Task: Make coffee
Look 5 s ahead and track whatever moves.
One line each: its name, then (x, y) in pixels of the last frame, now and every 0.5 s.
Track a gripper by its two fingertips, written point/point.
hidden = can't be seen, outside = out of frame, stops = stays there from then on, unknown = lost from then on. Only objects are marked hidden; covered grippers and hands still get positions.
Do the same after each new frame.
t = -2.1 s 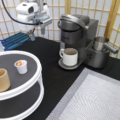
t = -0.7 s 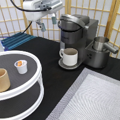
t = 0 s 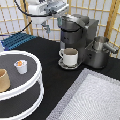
grey coffee machine lid with silver handle: (72, 23) (72, 21) (72, 20) (72, 20) (72, 20) (72, 20) (72, 20) (72, 20) (73, 18) (74, 16) (74, 14)
robot gripper: (49, 33)/(60, 25) (49, 26)/(61, 19) (52, 15)/(63, 8) (53, 7)/(65, 2) (49, 12)/(63, 5) (49, 23)/(63, 16) (52, 28)/(66, 21) (53, 27)/(66, 20) (56, 23)/(68, 17) (59, 18)/(70, 11) (62, 13)/(72, 7)

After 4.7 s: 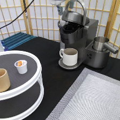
robot gripper: (61, 15)/(71, 8) (62, 12)/(72, 6) (62, 9)/(72, 3) (55, 7)/(68, 1) (44, 14)/(60, 8) (36, 23)/(54, 18) (33, 29)/(51, 28) (30, 35)/(48, 37) (26, 37)/(43, 42) (20, 39)/(36, 44) (8, 46)/(24, 51)

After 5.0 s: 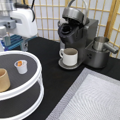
white coffee pod with orange label: (21, 67) (21, 67) (21, 67) (21, 67) (20, 67) (18, 66) (23, 59) (30, 49) (45, 36) (51, 26) (57, 19)
robot gripper: (8, 46)/(24, 51) (10, 51)/(25, 57) (12, 56)/(28, 63) (14, 60)/(29, 66) (12, 63)/(27, 70) (13, 63)/(24, 69) (18, 56)/(28, 61) (25, 46)/(35, 51) (39, 33)/(49, 36) (46, 25)/(55, 27) (52, 18)/(60, 19)

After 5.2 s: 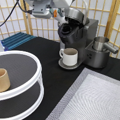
white coffee pod with orange label: (59, 16) (62, 18) (63, 21) (63, 23) (63, 24) (63, 25) (65, 27) (66, 29) (66, 30) (66, 29) (66, 29)
robot gripper: (54, 15)/(62, 17) (57, 18)/(65, 19) (58, 20)/(66, 22) (58, 22)/(66, 24) (59, 24)/(66, 25) (59, 25)/(67, 26) (60, 26)/(68, 28) (61, 28)/(69, 30) (61, 30)/(69, 32) (62, 29)/(70, 32) (61, 29)/(71, 33)

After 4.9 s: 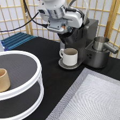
white coffee pod with orange label: (66, 29) (65, 29) (65, 29) (65, 29) (65, 29) (65, 29) (65, 29) (67, 28) (69, 29) (70, 30) (70, 30)
grey coffee machine lid with silver handle: (75, 12) (75, 12) (75, 12) (75, 12) (75, 12) (75, 12) (75, 12) (74, 15) (73, 19) (72, 20) (72, 20)
robot gripper: (62, 29)/(70, 32) (60, 28)/(72, 33) (55, 23)/(67, 27) outside outside (68, 4)/(82, 6) (64, 7)/(78, 10) (62, 12)/(75, 15) (60, 17)/(74, 22) (58, 20)/(73, 25) (58, 11)/(74, 14)

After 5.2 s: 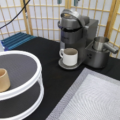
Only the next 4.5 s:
grey coffee machine lid with silver handle: (72, 20) (72, 20) (72, 20) (72, 23) (72, 24) stops
robot gripper: (59, 4)/(76, 6) (61, 4)/(77, 7) (60, 11)/(76, 15) (60, 18)/(75, 23) (59, 26)/(73, 32) (59, 35)/(73, 41) (59, 41)/(73, 46) (58, 38)/(74, 43) (56, 30)/(74, 32) (54, 19)/(74, 19)

